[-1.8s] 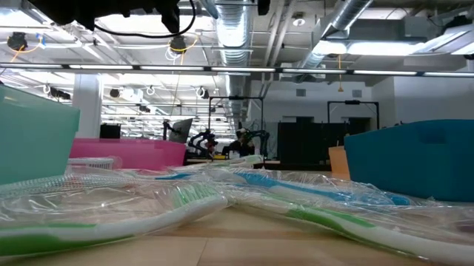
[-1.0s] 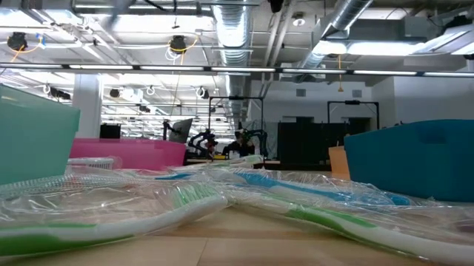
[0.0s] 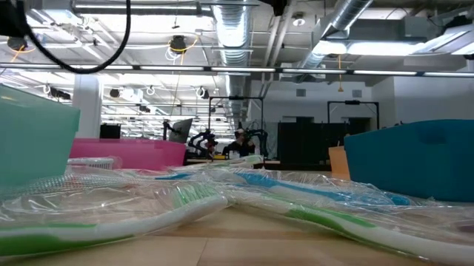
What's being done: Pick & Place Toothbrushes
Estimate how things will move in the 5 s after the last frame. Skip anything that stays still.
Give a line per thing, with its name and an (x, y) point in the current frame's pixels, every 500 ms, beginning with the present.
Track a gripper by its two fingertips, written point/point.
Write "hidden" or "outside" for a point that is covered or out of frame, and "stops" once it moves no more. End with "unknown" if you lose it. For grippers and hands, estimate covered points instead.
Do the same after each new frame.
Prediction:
robot's left gripper: outside outside outside outside outside (48, 22)/outside outside outside outside (150, 17)/(151, 14) (169, 44)/(172, 42)
robot's right gripper: outside outside outside outside outside outside outside outside (179, 50)/(180, 50) (176, 82)/(176, 83) (175, 98)/(175, 99)

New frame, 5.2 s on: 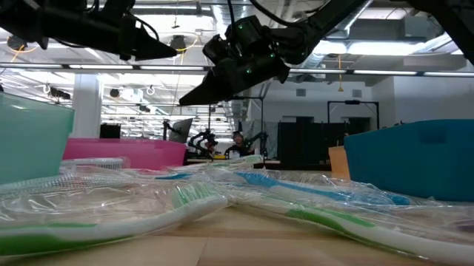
robot's left gripper: (173, 53)/(176, 52) (174, 51)/(177, 50) (174, 40)/(177, 38) (174, 41)/(177, 39) (164, 55)/(166, 51) (134, 67)/(136, 54) (64, 99)/(75, 88) outside/(10, 102) outside outside outside
robot's right gripper: (178, 101)/(178, 102) (175, 97)/(174, 98) (172, 94)/(172, 95) (171, 91)/(171, 92) (173, 95)/(173, 96) (177, 105)/(176, 106) (175, 105)/(173, 106) (171, 102)/(169, 104) stops

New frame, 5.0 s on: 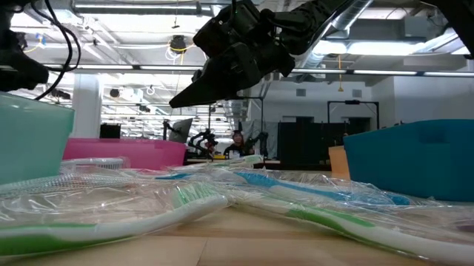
mint green plastic bin: (33, 140) (33, 140) (33, 140) (33, 140) (40, 138) (42, 137) (43, 136) (46, 135) (49, 134) stops
robot's right gripper: (171, 103)/(169, 104) (170, 101)/(168, 102) (169, 99)/(166, 100) (168, 98)/(166, 99) (167, 97)/(165, 98) stops

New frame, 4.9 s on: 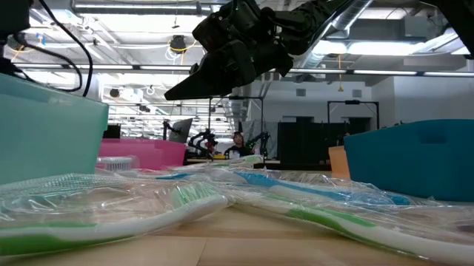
wrapped white toothbrush: hidden hidden hidden hidden (111, 145) (116, 151) stops
robot's left gripper: outside outside (14, 169)/(15, 169) (38, 166)/(38, 167) (75, 152)/(75, 152) (92, 150)/(92, 151) (96, 148)/(97, 149) (120, 141)/(116, 143) (109, 148)/(102, 149) (105, 151)/(100, 153) (106, 157)/(102, 160)

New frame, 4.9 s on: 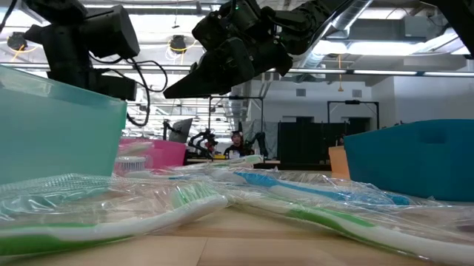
wrapped white toothbrush: (118, 152) (117, 154) (116, 156) (123, 134) (128, 135) (130, 151) (130, 154) stops
robot's left gripper: (105, 158)/(100, 160) (105, 157)/(105, 158) (105, 157)/(105, 157) (119, 126)/(119, 126) (127, 127)/(127, 127) (123, 145)/(124, 145) (120, 144)/(121, 145) (126, 149)/(127, 150) (121, 169)/(123, 171) (127, 166)/(128, 167) (145, 127)/(146, 127)

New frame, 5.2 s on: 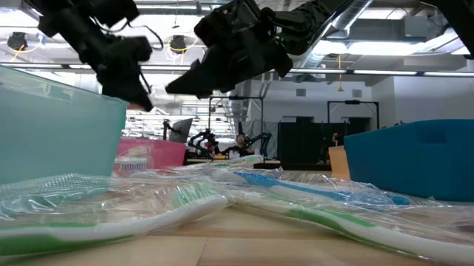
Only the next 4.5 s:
wrapped orange toothbrush: (126, 109) (141, 69) (141, 45) (133, 17) (109, 3) hidden hidden hidden hidden hidden
robot's left gripper: (151, 108)/(151, 108) (175, 58)/(175, 57) (167, 29)/(167, 28) outside outside outside outside outside outside outside
robot's right gripper: (168, 86)/(165, 89) (178, 12)/(171, 17) outside outside outside outside outside (116, 13)/outside (121, 18)/outside (133, 28)/outside

